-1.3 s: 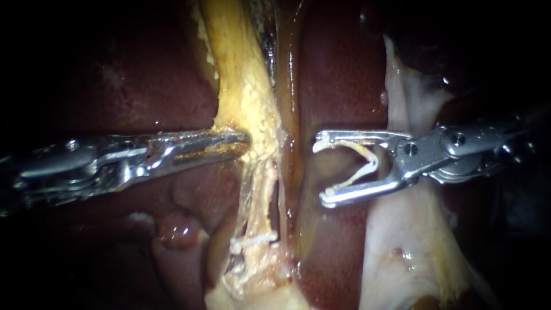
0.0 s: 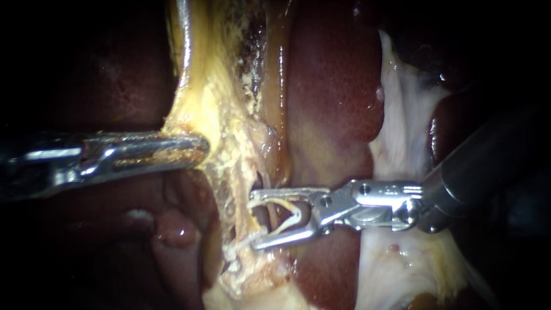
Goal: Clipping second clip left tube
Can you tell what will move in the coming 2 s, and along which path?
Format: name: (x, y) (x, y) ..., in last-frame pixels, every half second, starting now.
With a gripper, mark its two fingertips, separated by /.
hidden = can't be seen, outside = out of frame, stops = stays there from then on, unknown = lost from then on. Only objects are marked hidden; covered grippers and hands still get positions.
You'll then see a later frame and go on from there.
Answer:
white surgical clip: (277, 218) (263, 228) (248, 244) (239, 246) (232, 247)
right gripper: (251, 195)/(256, 245) (246, 204)/(238, 257) (242, 218)/(220, 273) (224, 233)/(211, 263) (209, 245)/(204, 256)

